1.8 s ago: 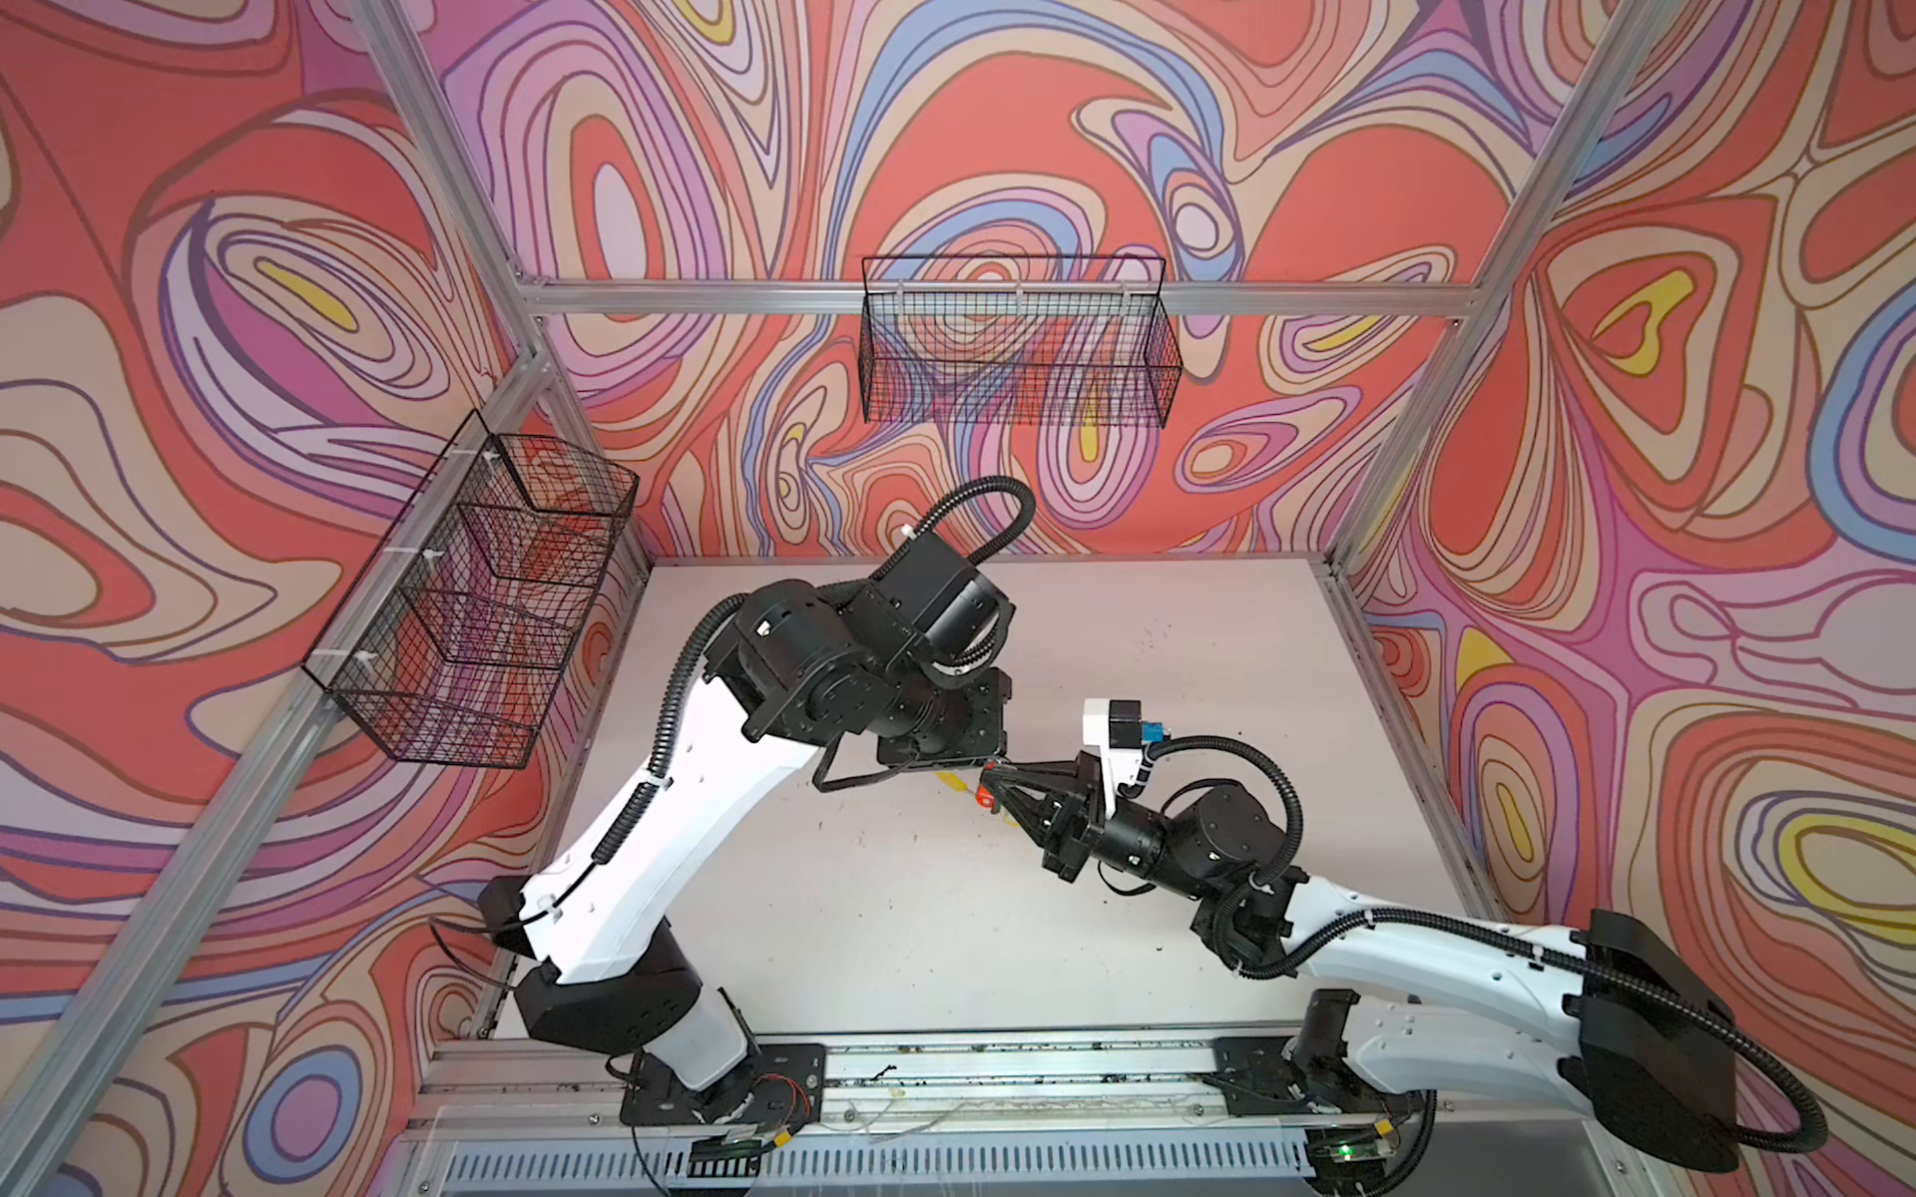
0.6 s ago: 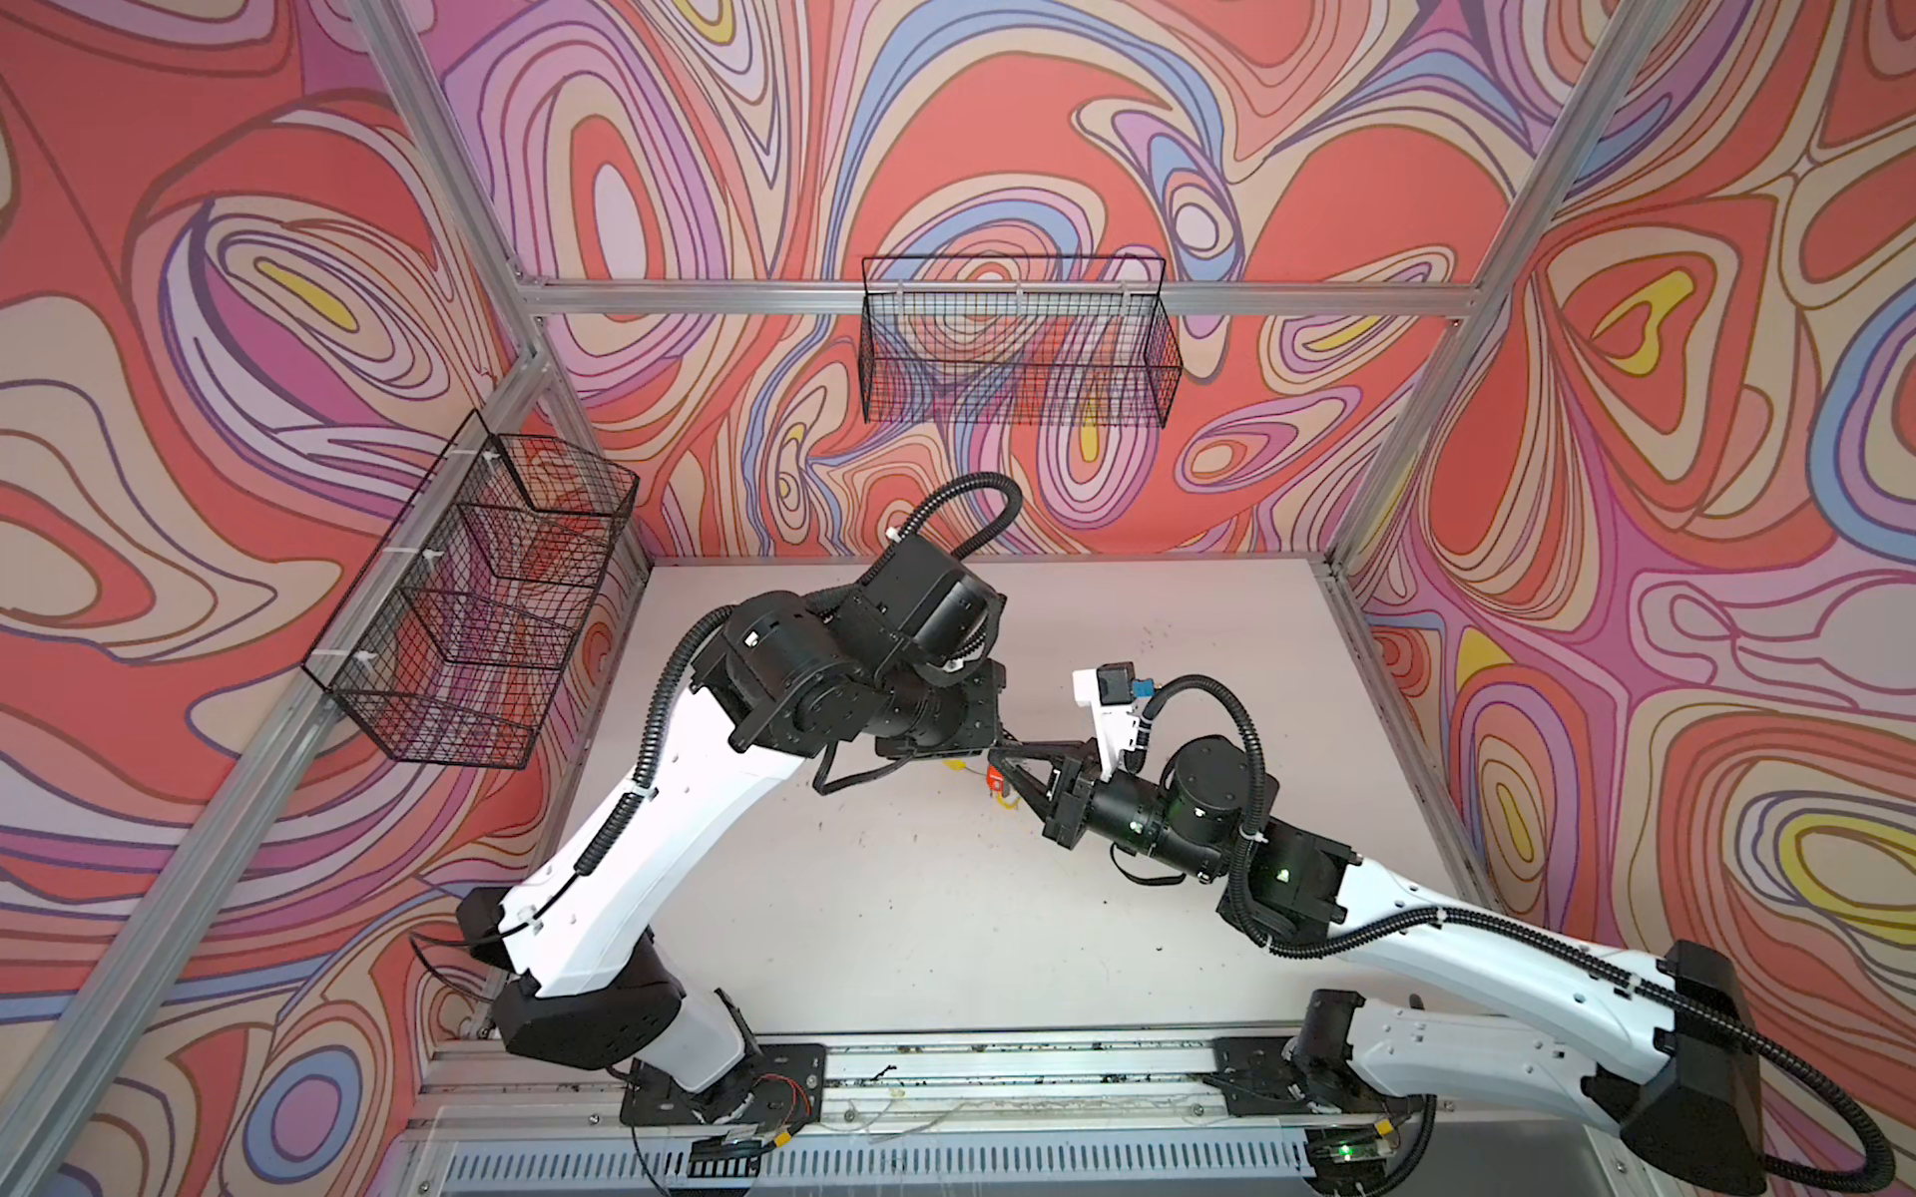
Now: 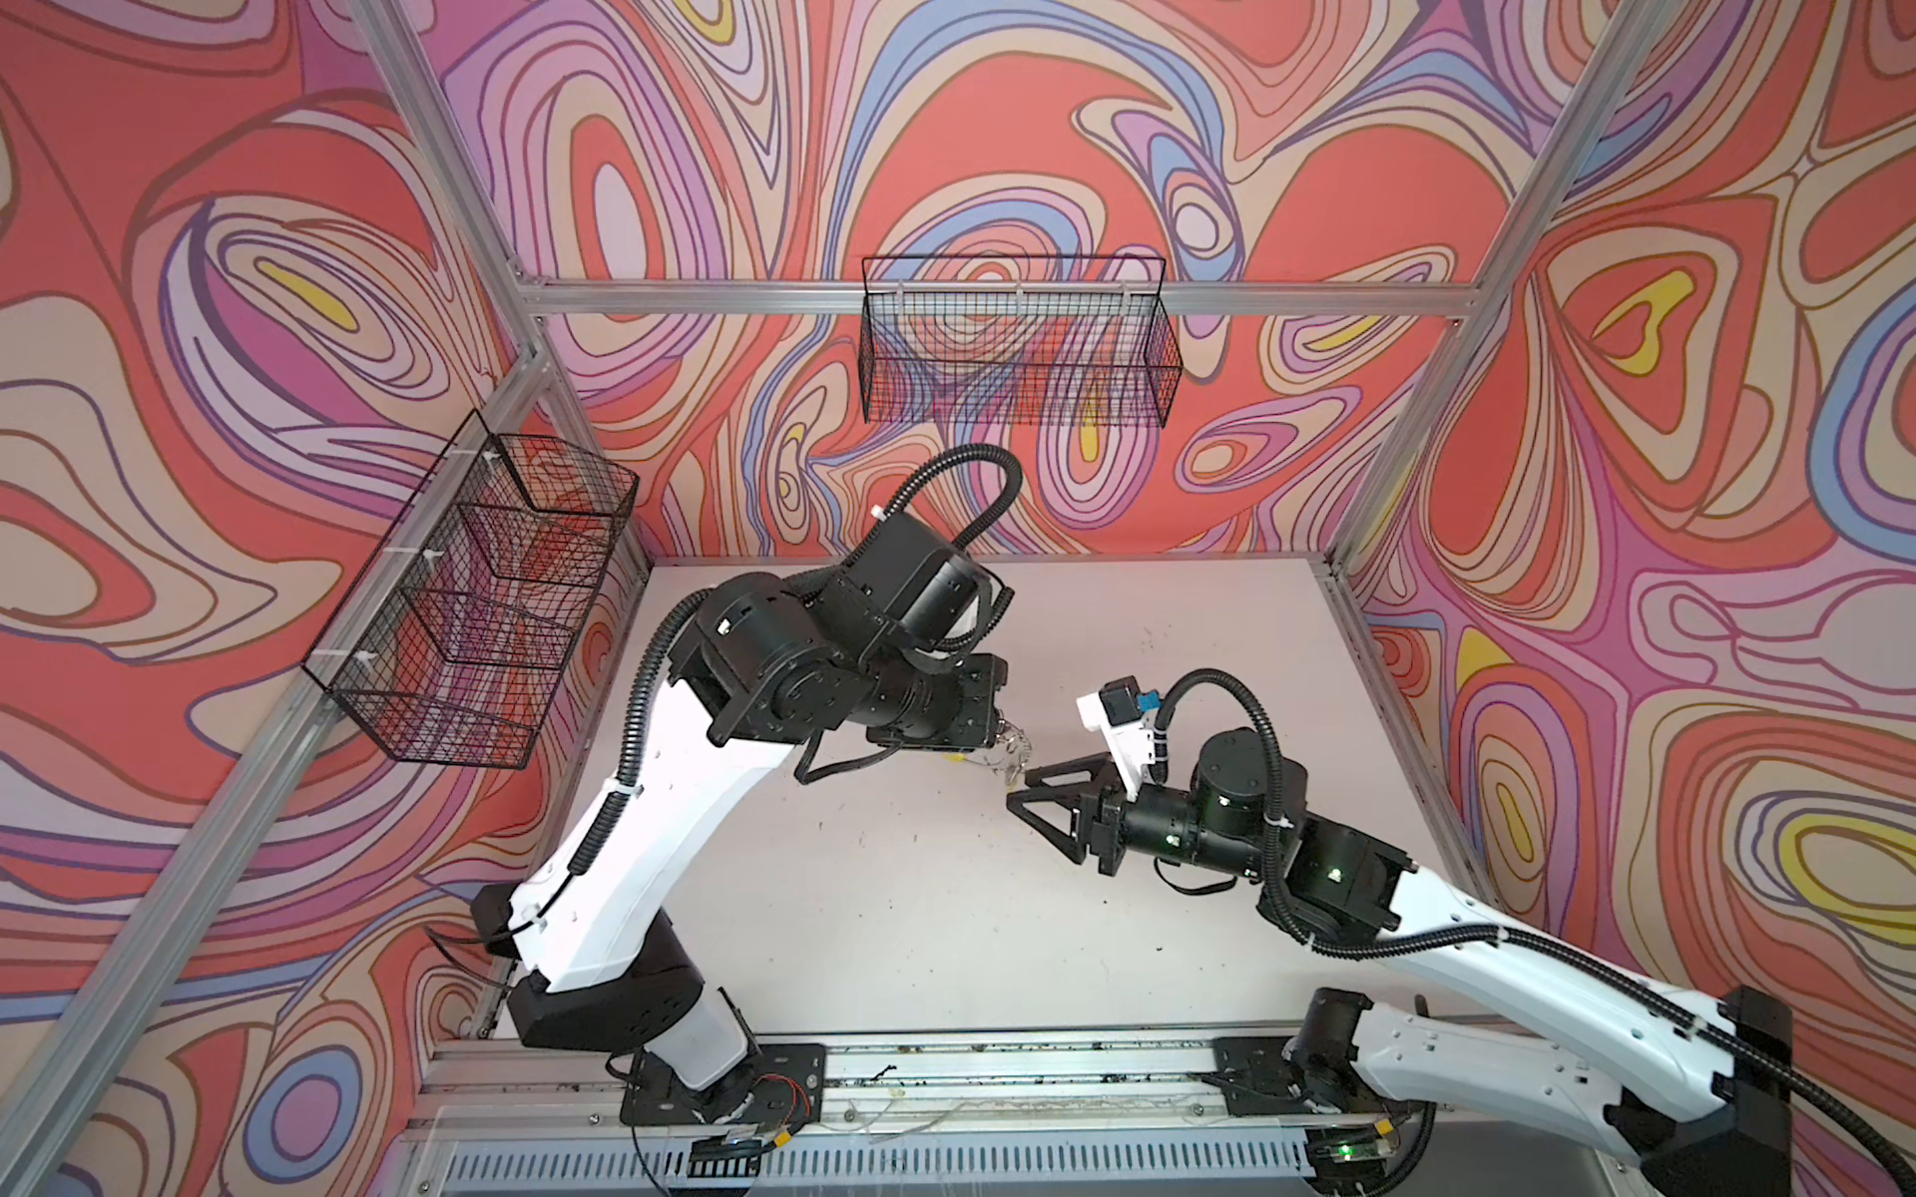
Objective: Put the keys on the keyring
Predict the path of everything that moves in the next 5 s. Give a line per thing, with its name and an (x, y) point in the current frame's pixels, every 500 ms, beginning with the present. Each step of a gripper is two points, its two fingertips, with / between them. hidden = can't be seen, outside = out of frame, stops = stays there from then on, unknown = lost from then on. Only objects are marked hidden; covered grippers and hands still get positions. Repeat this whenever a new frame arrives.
key with yellow tag: (1015, 778) (1027, 808) hidden (1033, 834) (1032, 852) (1030, 844) (1020, 839) (1014, 834) stops
robot's left gripper: (996, 723)/(996, 723) (1001, 742)/(1001, 742) (1005, 742)/(1005, 742) (1005, 742)/(1005, 742) (1010, 737)/(1010, 737) (972, 729)/(1003, 732) (1014, 711)/(1036, 714) (1023, 712)/(1026, 712) (1019, 706)/(1029, 707) stops
robot's right gripper: (1008, 800)/(1025, 780) (1010, 777)/(1036, 735) (978, 776)/(1002, 733) (1001, 753)/(1010, 741) (1006, 756)/(1007, 754) (1013, 746)/(1014, 745) (1009, 735)/(1010, 734) stops

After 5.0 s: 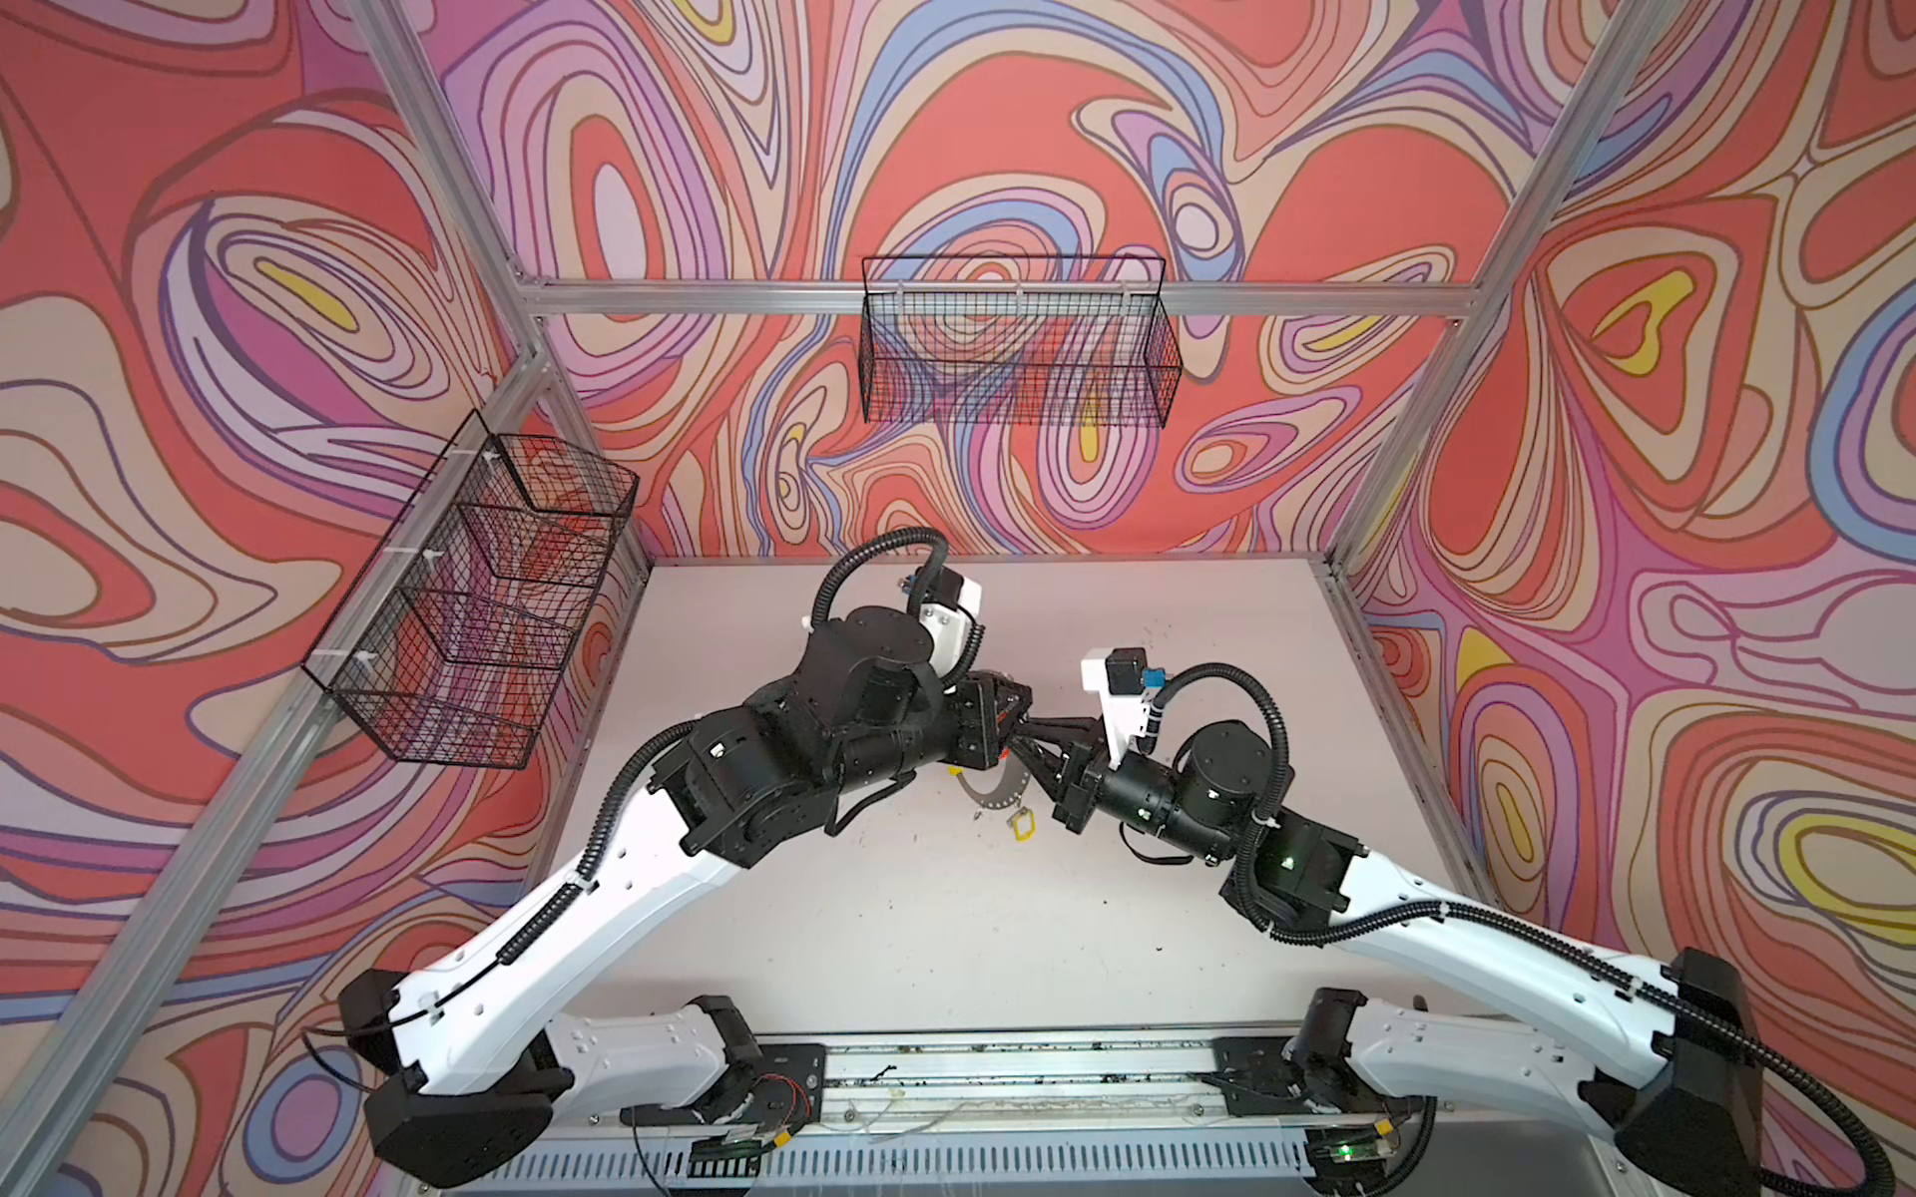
large metal keyring with yellow sleeve: (991, 748) (991, 748) (991, 748) (991, 749) (991, 752) (984, 759) (975, 768) (972, 782) (982, 808) (983, 805) (989, 789)
key with red tag: (1003, 751) (1003, 751) (1003, 751) (1002, 752) (999, 754) (990, 758) hidden hidden (983, 825) (976, 811) hidden
key with yellow tag: (1021, 823) (1021, 819) (1024, 816) (1023, 824) (1020, 825) (1023, 821) (995, 816) (962, 822) (1008, 867) (1031, 872) (1040, 857)
robot's left gripper: (1013, 693)/(1031, 695) (1016, 692)/(1029, 693) (1018, 693)/(1030, 694) (1015, 691)/(1030, 693) (1016, 694)/(1016, 694) (1014, 685)/(1014, 685) (986, 751)/(986, 751) (980, 784)/(980, 784) (990, 783)/(990, 783) (991, 775)/(991, 775) (993, 768)/(993, 768)
robot's right gripper: (1002, 728)/(1003, 727) (1002, 729)/(1003, 728) (1002, 730)/(1002, 729) (1003, 730)/(1004, 730) (1003, 734)/(1004, 733) (1005, 717)/(1006, 715) (983, 775)/(984, 774) (991, 783)/(1010, 748) (989, 800)/(1005, 759) (984, 799)/(1008, 750) (968, 783)/(996, 747)

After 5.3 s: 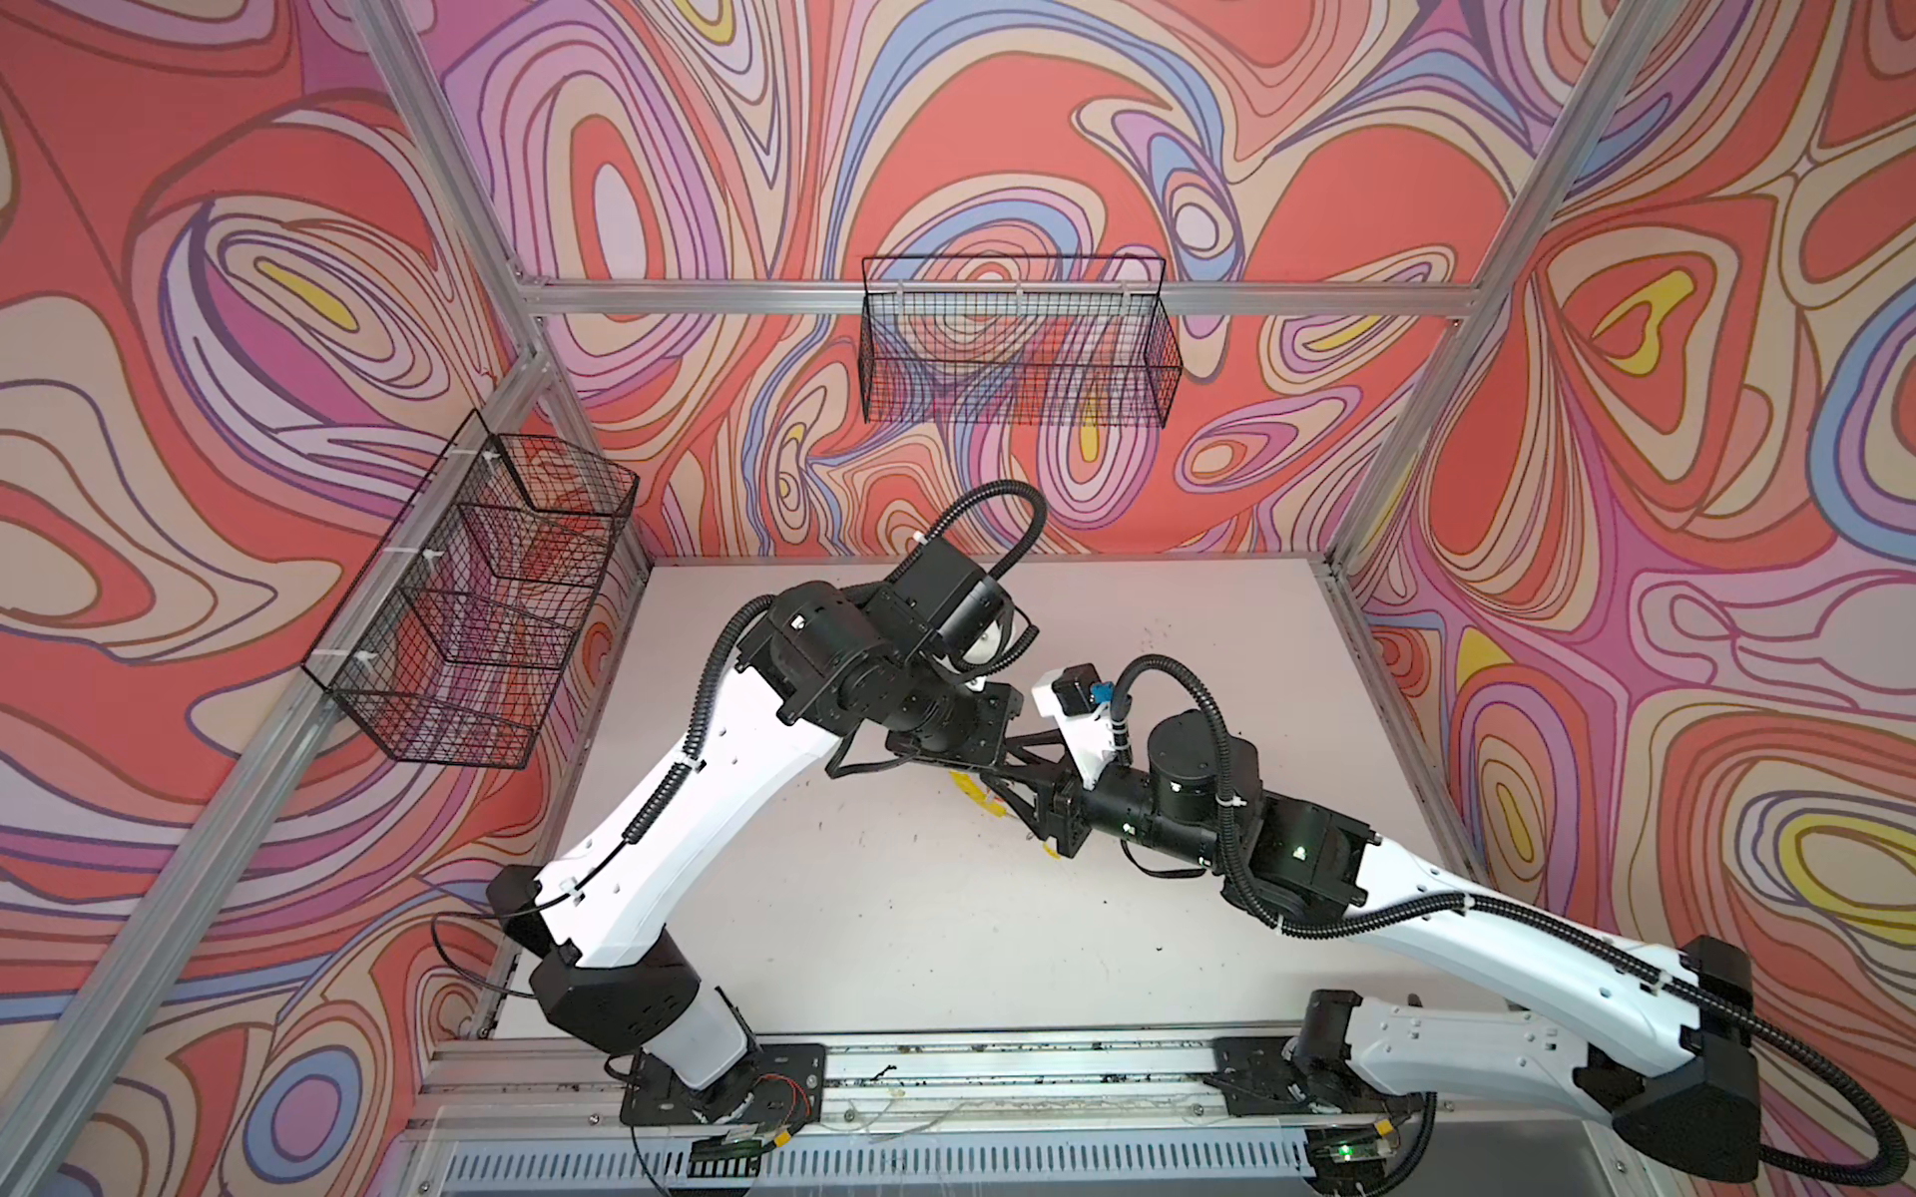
key with red tag: hidden (964, 786) (958, 808) hidden hidden (990, 769) (987, 753) (982, 739) hidden hidden hidden
robot's left gripper: (1003, 754)/(1003, 754) (994, 762)/(994, 762) (985, 773)/(985, 773) (990, 768)/(990, 768) (999, 752)/(999, 752) (997, 748)/(1007, 750) (950, 741)/(979, 751) (986, 716)/(1008, 724) (999, 715)/(1007, 718) (995, 706)/(995, 706) (988, 728)/(988, 728)
robot's right gripper: (984, 770)/(1006, 746) (1011, 777)/(1026, 762) (999, 806)/(1027, 766) (968, 789)/(991, 753) (994, 767)/(1002, 756) (1006, 763)/(1006, 763) (1006, 749)/(1006, 749) stops

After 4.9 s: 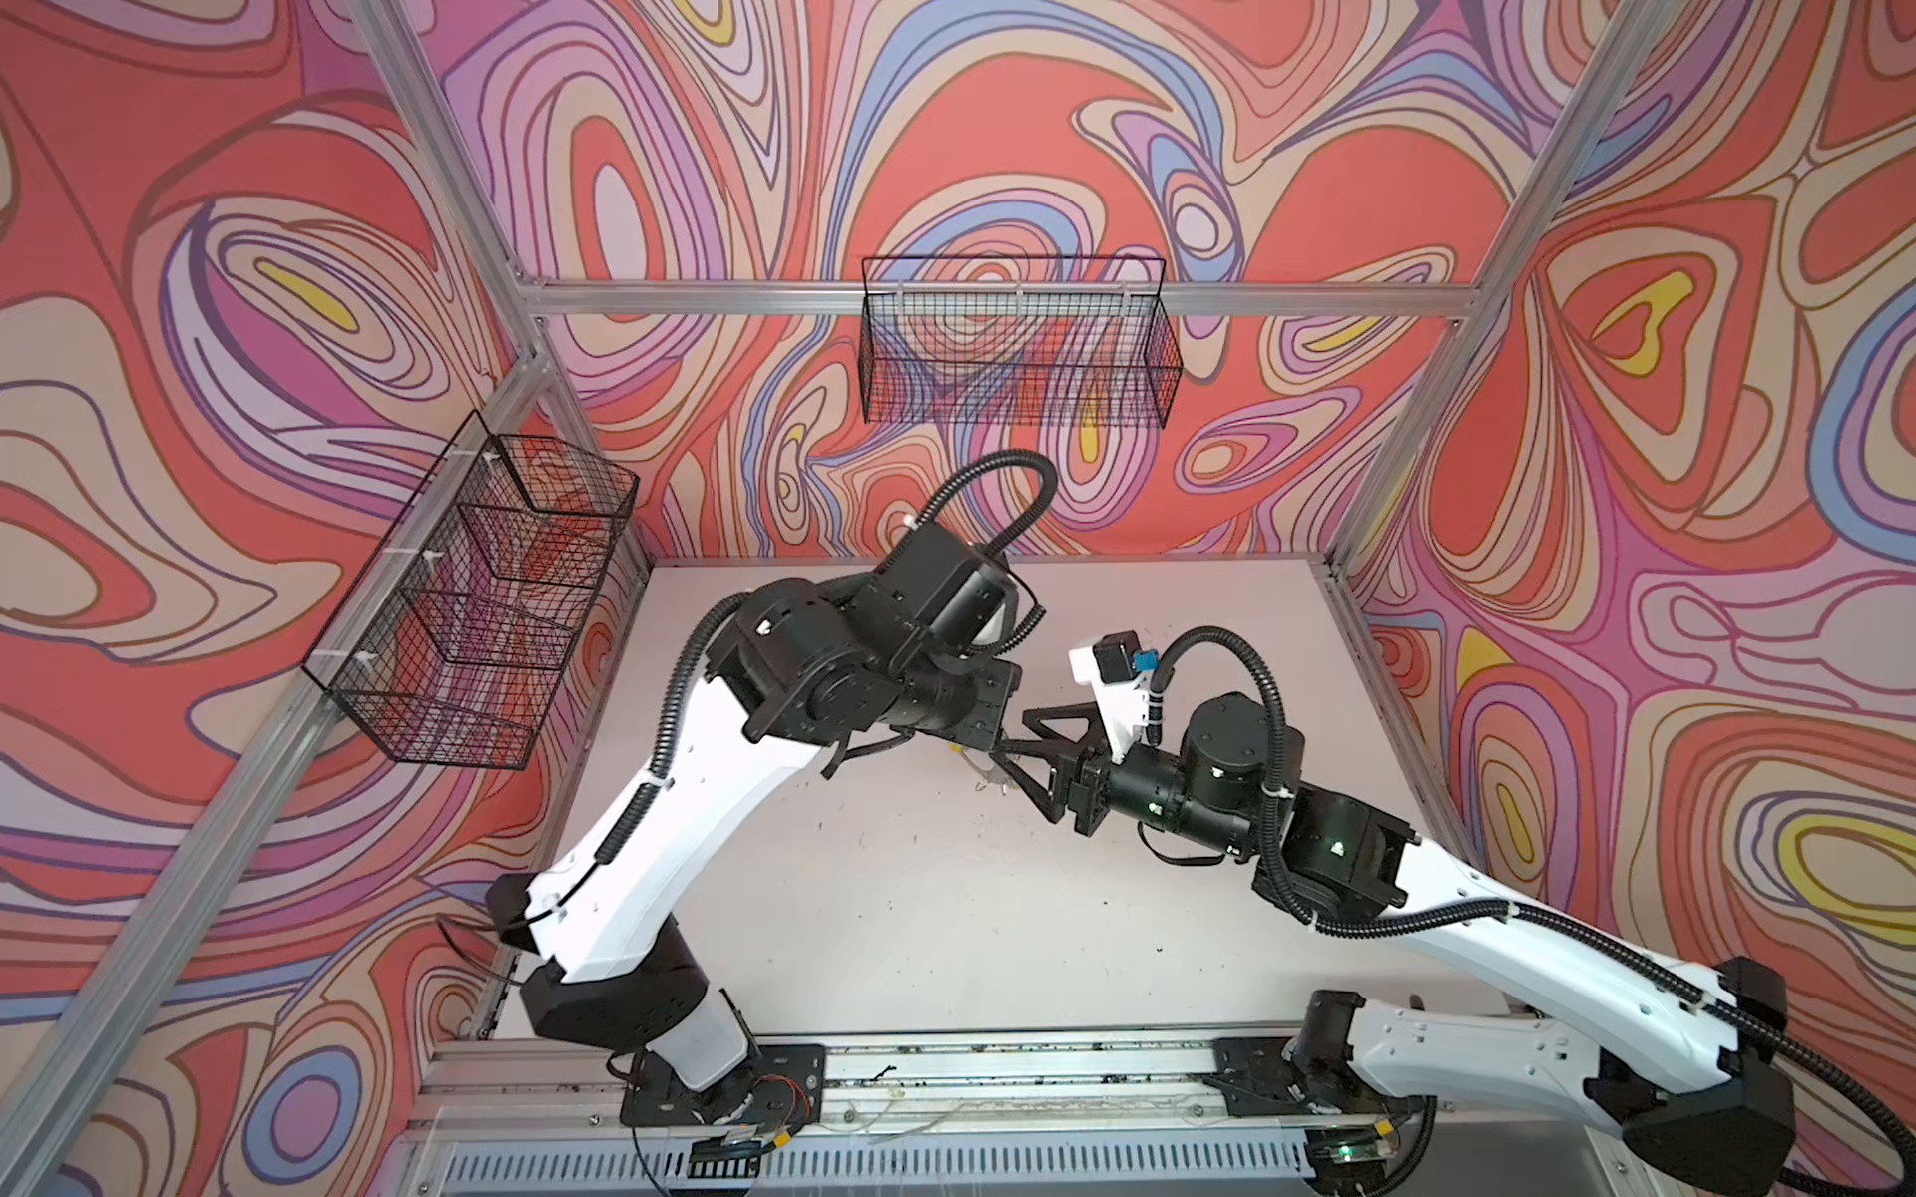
large metal keyring with yellow sleeve: (985, 742) (991, 763) (1000, 763) (998, 756) (1000, 758) (1004, 774) (1003, 757) (1007, 765) (994, 776) (968, 773) (958, 780)
key with yellow tag: hidden (985, 850) (1021, 817) hidden hidden (1023, 850) hidden (1057, 835) hidden hidden hidden
robot's left gripper: (992, 704)/(992, 704) (998, 730)/(998, 730) (1015, 730)/(1015, 730) (1017, 728)/(1017, 728) (1016, 739)/(1016, 739) (1013, 738)/(1013, 738) (1003, 745)/(1003, 745) (1007, 741)/(1007, 741) (976, 758)/(1005, 763) (867, 730)/(916, 725) (886, 736)/(930, 732)
robot's right gripper: (991, 747)/(1022, 719) (987, 759)/(1019, 723) (985, 748)/(1012, 722) (1012, 746)/(1030, 731) (1010, 764)/(1023, 750) (1023, 785)/(1047, 747) (1004, 759)/(1018, 743) (1020, 761)/(1020, 760) (1015, 764)/(1015, 764) (986, 748)/(986, 748) (944, 770)/(944, 770)

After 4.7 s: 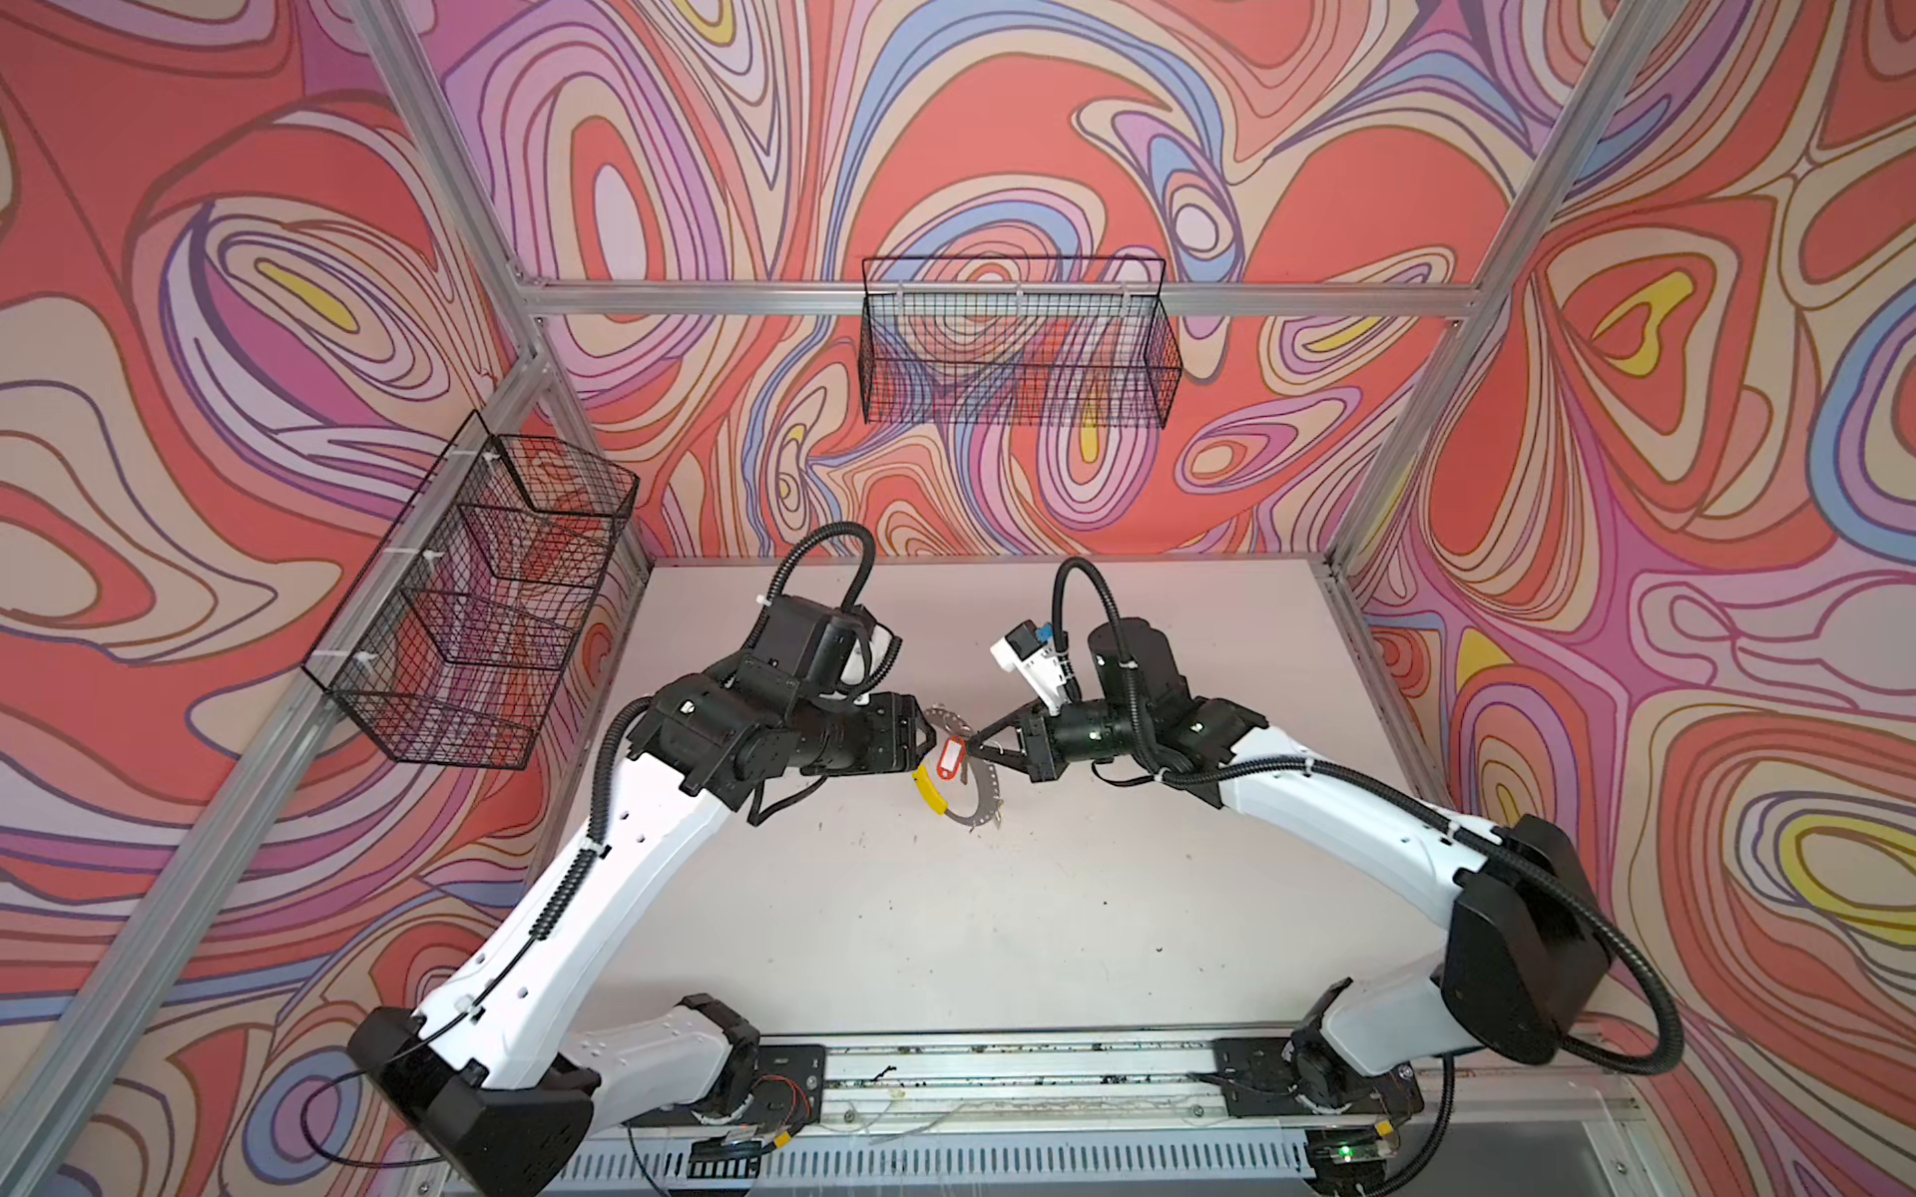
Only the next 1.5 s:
large metal keyring with yellow sleeve: (958, 772) (958, 785) (958, 798) (958, 811)
key with red tag: (952, 760) (946, 774) (940, 788) (934, 802)
robot's left gripper: (887, 741)/(933, 737) (877, 753)/(920, 749) (805, 723)/(875, 705) (740, 767)/(815, 766)
robot's right gripper: (967, 748)/(967, 748) (951, 790)/(951, 790) (958, 774)/(995, 748) (1173, 657)/(1242, 646)

